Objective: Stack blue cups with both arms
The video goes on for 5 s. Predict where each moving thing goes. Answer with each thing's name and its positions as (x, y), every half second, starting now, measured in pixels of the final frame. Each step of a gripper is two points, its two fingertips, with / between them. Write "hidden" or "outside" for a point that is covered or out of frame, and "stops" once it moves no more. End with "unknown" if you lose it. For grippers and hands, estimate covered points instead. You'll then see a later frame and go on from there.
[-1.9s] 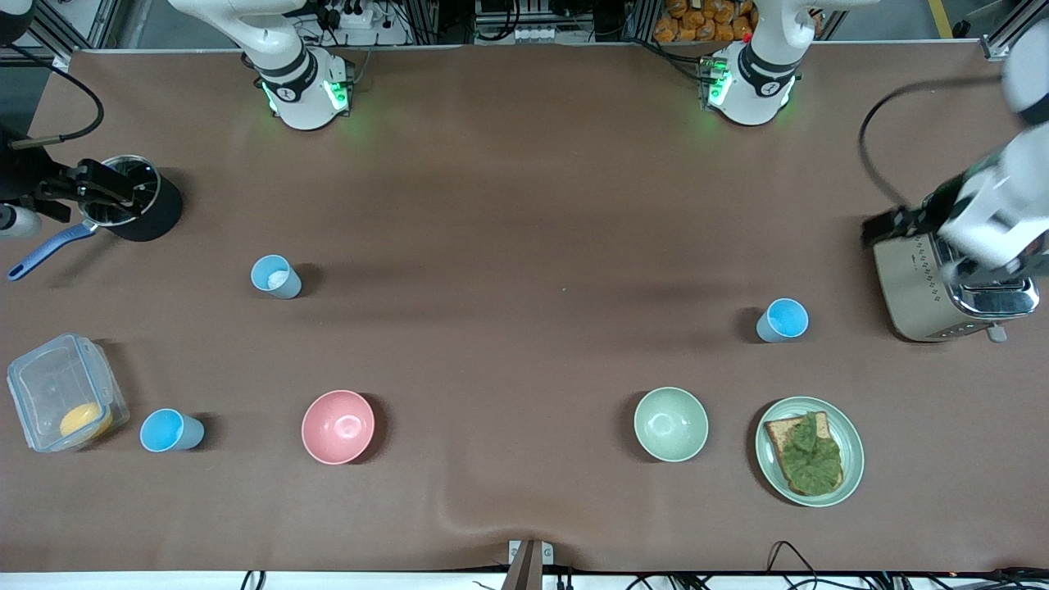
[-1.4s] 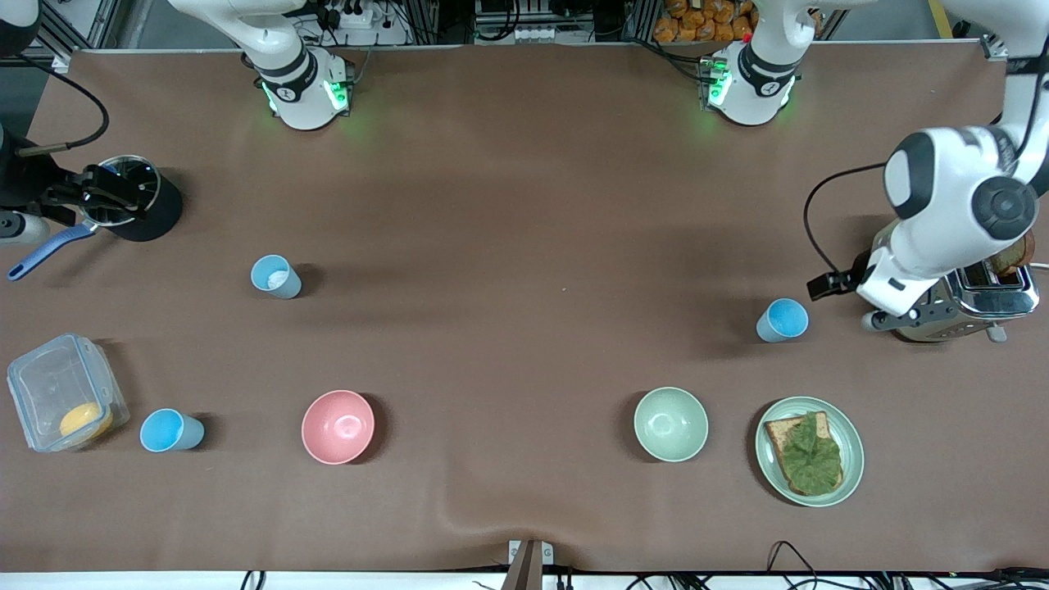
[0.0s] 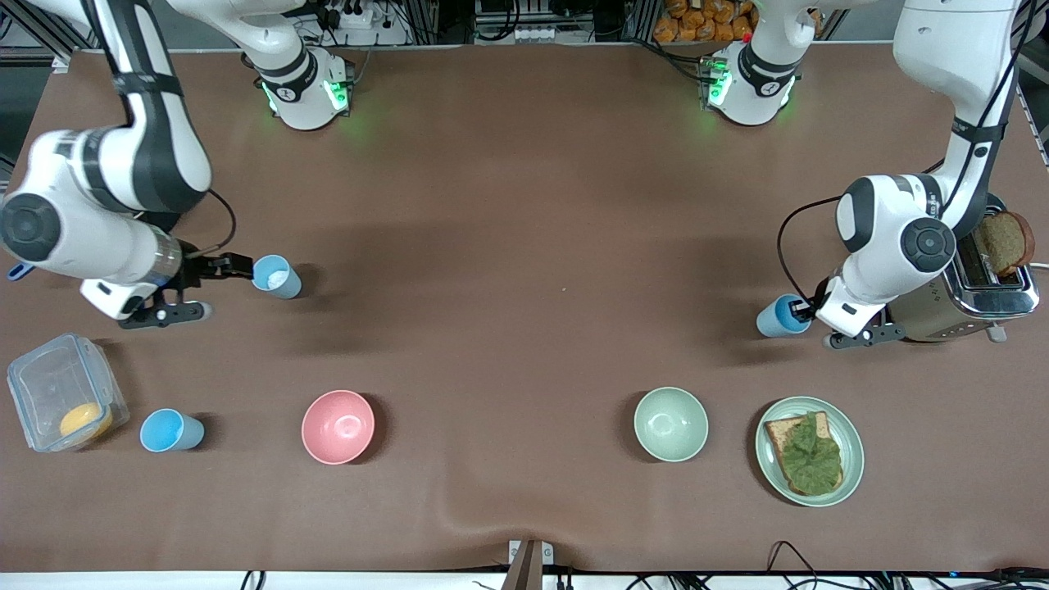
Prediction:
pale blue cup: (275, 275) (275, 275) (275, 275) (275, 275) (310, 274) (362, 272) (438, 261) (508, 250) (521, 252) stops
bright blue cup: (782, 318) (790, 286) (790, 266) (785, 264) (784, 265) (785, 267) (782, 270) (775, 273) (760, 267) (733, 250) (667, 234)
robot's left gripper: (800, 319)/(809, 318) (815, 296)/(816, 296) (821, 261)/(823, 260) (806, 266)/(807, 266) (807, 265)/(809, 265) (807, 267)/(809, 267) (810, 270)/(812, 270) (801, 276)/(802, 276) (796, 272)/(797, 272) (790, 254)/(792, 254) (689, 231)/(691, 231)
robot's right gripper: (200, 281)/(249, 274) (213, 284)/(257, 277) (218, 288)/(261, 281) (228, 284)/(265, 278) (255, 282)/(260, 281) (302, 287)/(302, 287) (425, 254)/(426, 254) (500, 245)/(501, 245) (497, 252)/(515, 253) (448, 250)/(490, 255) (279, 256)/(328, 254)

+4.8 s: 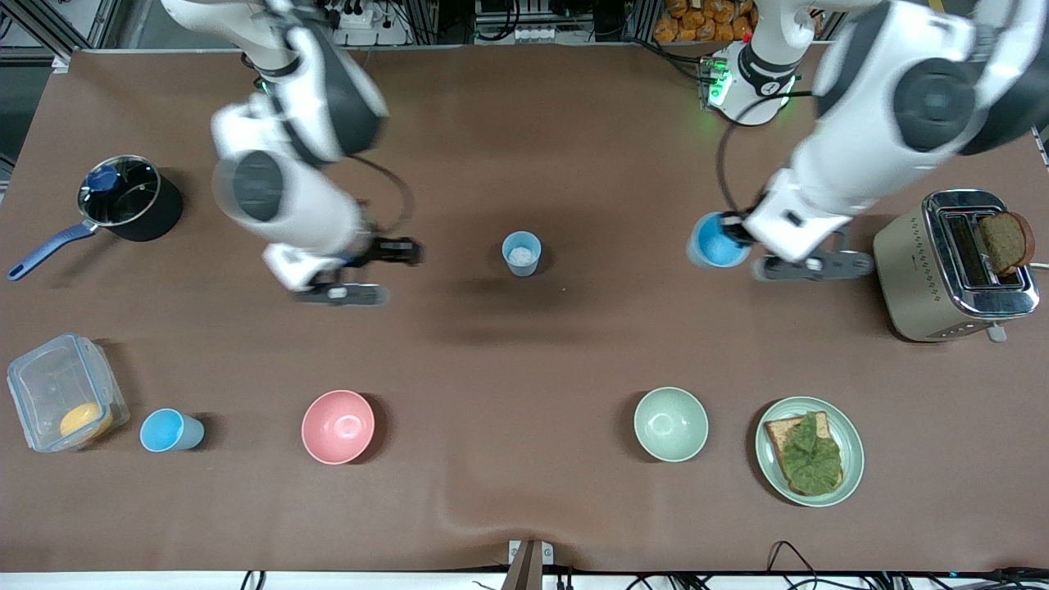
bright blue cup: (718, 241) (600, 224) (517, 220) (510, 233) (515, 236) (515, 241) stops
robot's left gripper: (737, 243)/(739, 242) (608, 208)/(609, 208) (526, 223)/(527, 222) (522, 229)/(523, 228) (530, 227)/(532, 227) (529, 237)/(530, 237) (532, 236)/(533, 235) (518, 239)/(546, 231) (584, 255)/(633, 233) (720, 270)/(770, 238) (846, 271)/(908, 254)
robot's right gripper: (362, 259)/(408, 260) (189, 229)/(243, 229) (88, 211)/(146, 213) (90, 225)/(150, 226) (90, 237)/(150, 239) stops

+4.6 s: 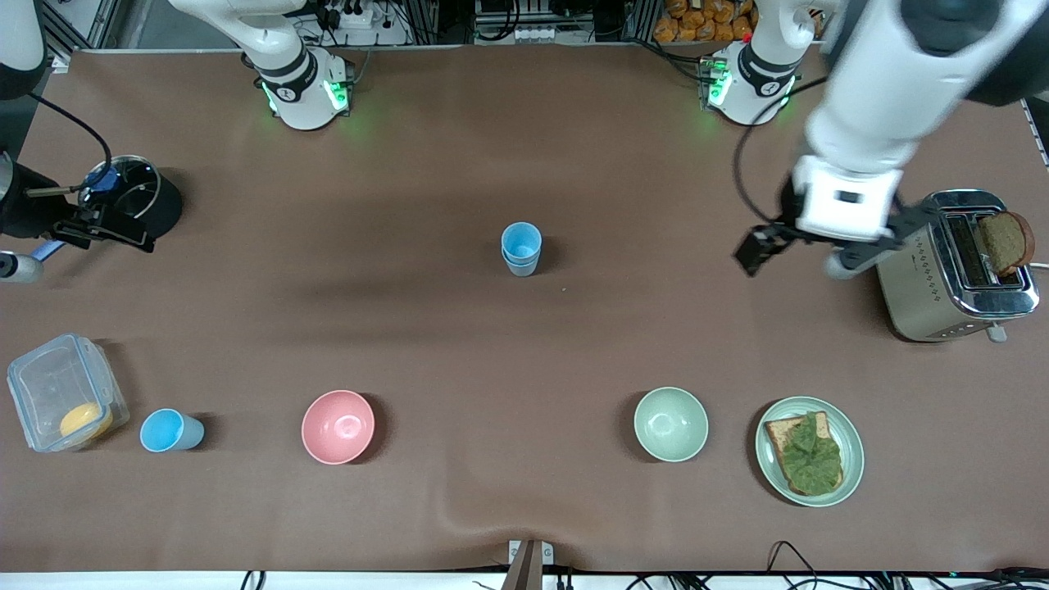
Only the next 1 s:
robot's left gripper: (748, 272)/(799, 242) (867, 269)/(933, 257) (881, 247)/(950, 246)

